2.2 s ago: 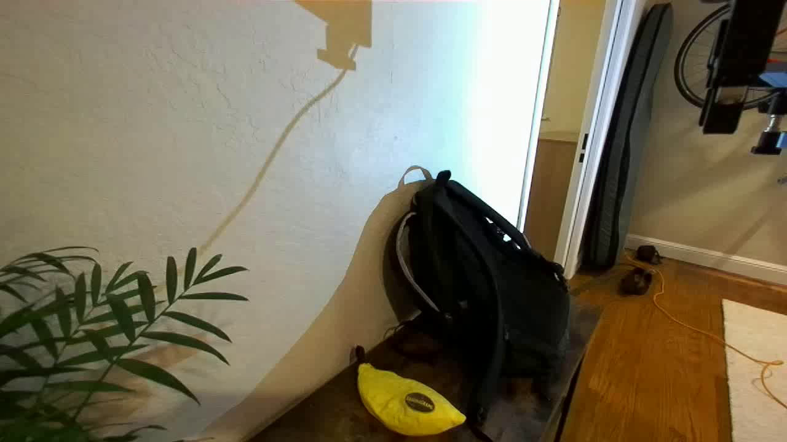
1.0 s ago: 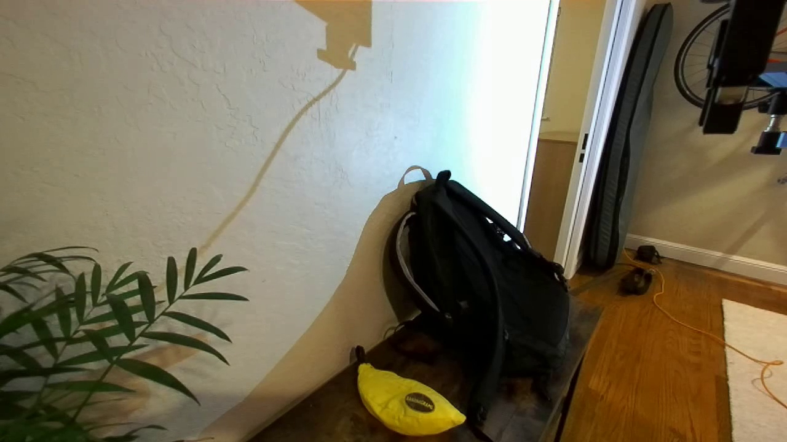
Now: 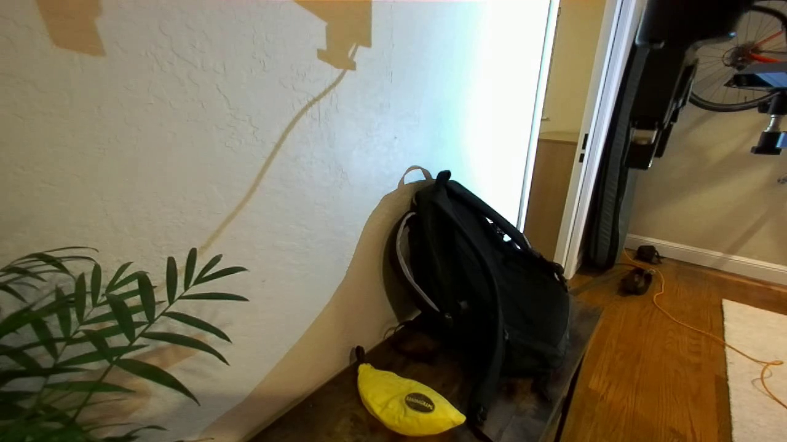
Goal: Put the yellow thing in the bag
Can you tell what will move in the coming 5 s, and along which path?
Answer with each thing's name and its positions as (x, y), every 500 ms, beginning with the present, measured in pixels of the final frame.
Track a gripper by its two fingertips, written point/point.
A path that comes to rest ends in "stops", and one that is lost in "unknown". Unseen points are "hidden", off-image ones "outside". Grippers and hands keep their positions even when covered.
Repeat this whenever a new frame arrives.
gripper: (648, 154)/(634, 165) (596, 199)/(574, 215) (587, 205)/(564, 221) (573, 216)/(549, 234) (526, 239)/(500, 258) (505, 254)/(480, 274) (506, 258)/(481, 278) (492, 293)/(469, 317) (463, 316)/(440, 343) (436, 336)/(412, 364) (425, 355)/(401, 385)

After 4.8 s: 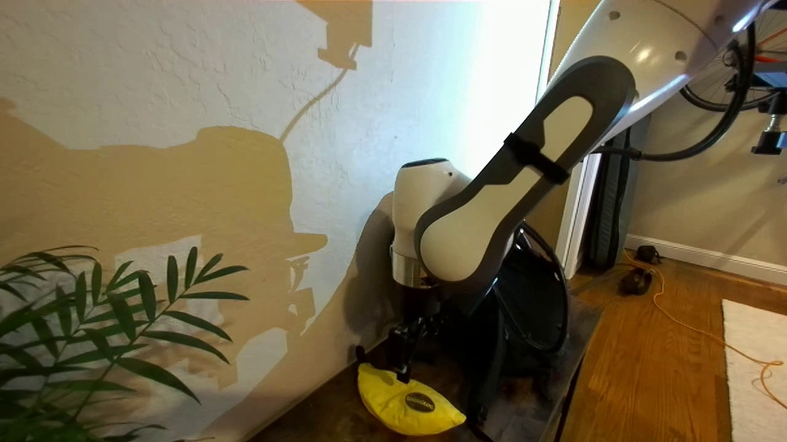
yellow banana-shaped pouch: (407, 403) (407, 403) (407, 403) (407, 403) (407, 403) (406, 402) (400, 397) (390, 386) (391, 375) (396, 346) (411, 321)
gripper: (428, 348)/(405, 378) (421, 362)/(398, 392) (423, 367)/(399, 395) (419, 379)/(394, 405) (418, 382)/(393, 407) (415, 391)/(396, 410) (403, 391)/(395, 399) (387, 378)/(381, 385) (388, 367)/(382, 375) (391, 336)/(383, 343) (407, 313)/(397, 319)

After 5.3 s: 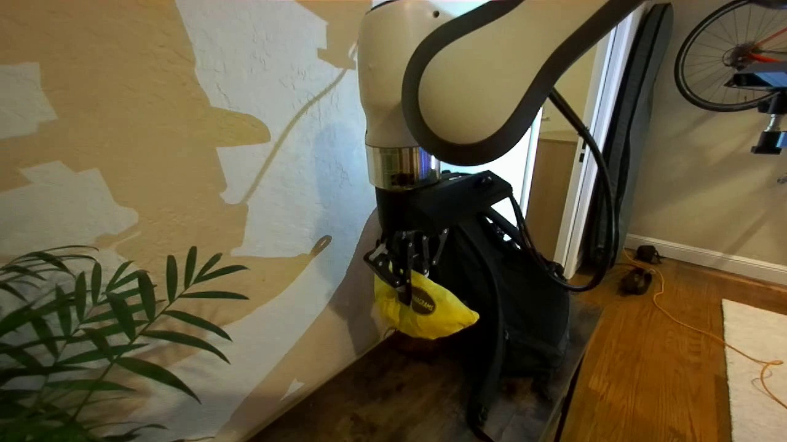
yellow banana-shaped pouch: (422, 304) (447, 287) (459, 270) (461, 257) (442, 258) (428, 267) (427, 275) (435, 268) (440, 262) (443, 260) (446, 265)
gripper: (415, 294)/(405, 300) (442, 278)/(431, 285) (463, 255)/(453, 262) (460, 247)/(451, 253) (441, 247)/(432, 253) (420, 257)/(411, 262) (422, 267)/(413, 273) (434, 257)/(425, 263) (440, 252)/(431, 258) (445, 249)/(436, 255) (455, 253)/(446, 259)

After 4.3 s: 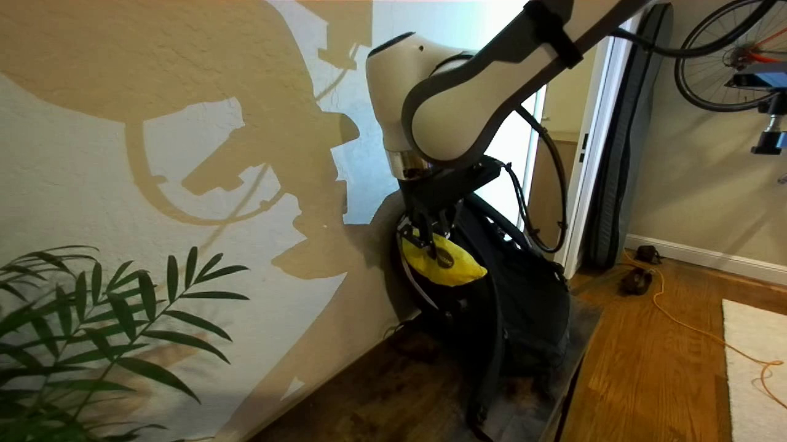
yellow banana-shaped pouch: (441, 259) (445, 263) (449, 268) (438, 267) (429, 253) (429, 262) (426, 271) (428, 275) (431, 278) (428, 291) (423, 304)
gripper: (442, 249)/(434, 255) (452, 251)/(443, 257) (451, 258)/(443, 265) (436, 259)/(428, 265) (425, 242)/(417, 247) (425, 250)/(417, 256) (419, 254)/(412, 261) (421, 257)/(416, 265) (425, 255)/(419, 265) (421, 247)/(408, 275) (401, 240)/(384, 278)

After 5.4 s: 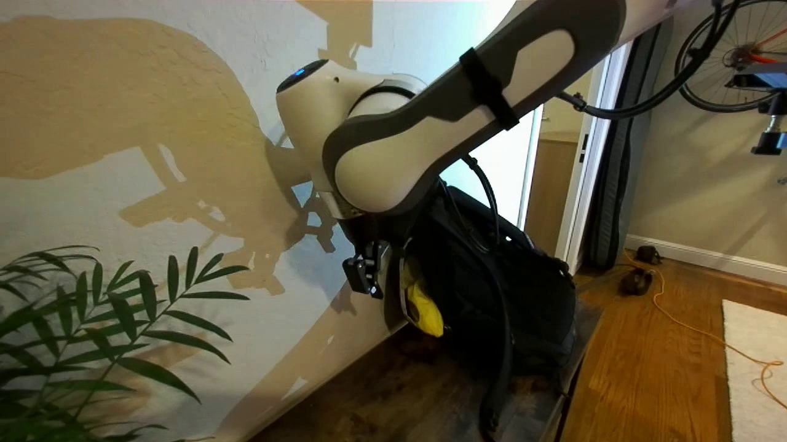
gripper: (398, 255)/(378, 292) (418, 284)/(395, 319) (434, 295)/(412, 329) (431, 302)/(409, 334) (424, 289)/(400, 318) (417, 289)/(392, 317) (410, 290)/(388, 315) (405, 299)/(395, 311) (398, 307)/(397, 309) (388, 301)/(387, 302) (387, 272)/(385, 274)

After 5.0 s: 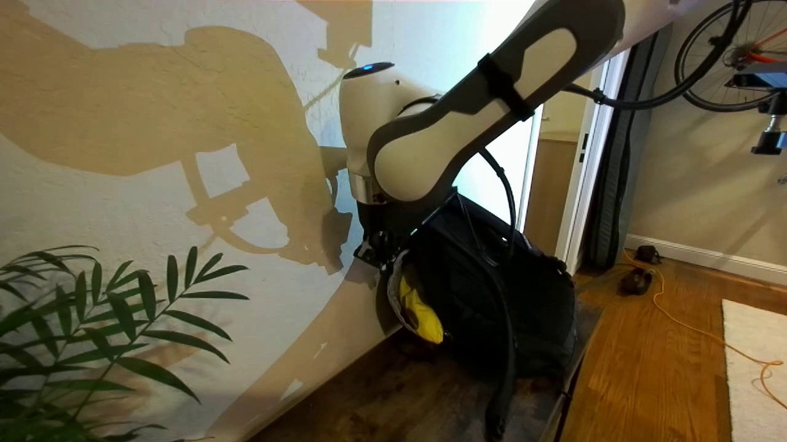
gripper: (387, 272)/(385, 274) (401, 300)/(388, 314) (414, 297)/(387, 324) (422, 286)/(394, 311) (409, 287)/(379, 309) (404, 296)/(375, 319) (397, 297)/(374, 317) (389, 302)/(378, 311) (386, 305)/(385, 306) (384, 300)/(383, 301) (387, 277)/(387, 278)

